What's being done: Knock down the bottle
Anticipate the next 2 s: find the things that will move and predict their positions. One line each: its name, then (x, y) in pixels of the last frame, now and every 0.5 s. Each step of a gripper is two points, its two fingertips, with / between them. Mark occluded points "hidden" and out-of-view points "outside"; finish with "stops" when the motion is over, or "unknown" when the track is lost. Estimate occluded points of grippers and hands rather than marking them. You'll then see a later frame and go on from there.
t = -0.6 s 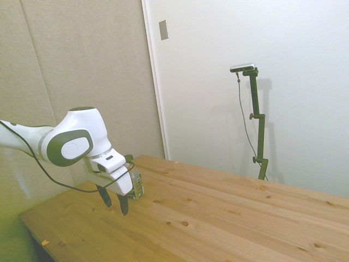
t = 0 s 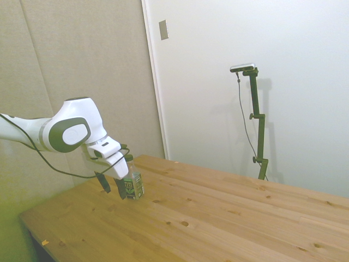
clear bottle with green label: (133, 180) (133, 180) (133, 180) (139, 179) (142, 179)
robot gripper: (108, 192)/(123, 198) (117, 180)/(126, 183) (123, 172)/(127, 172) (134, 166)/(136, 166) (140, 162)/(142, 163)

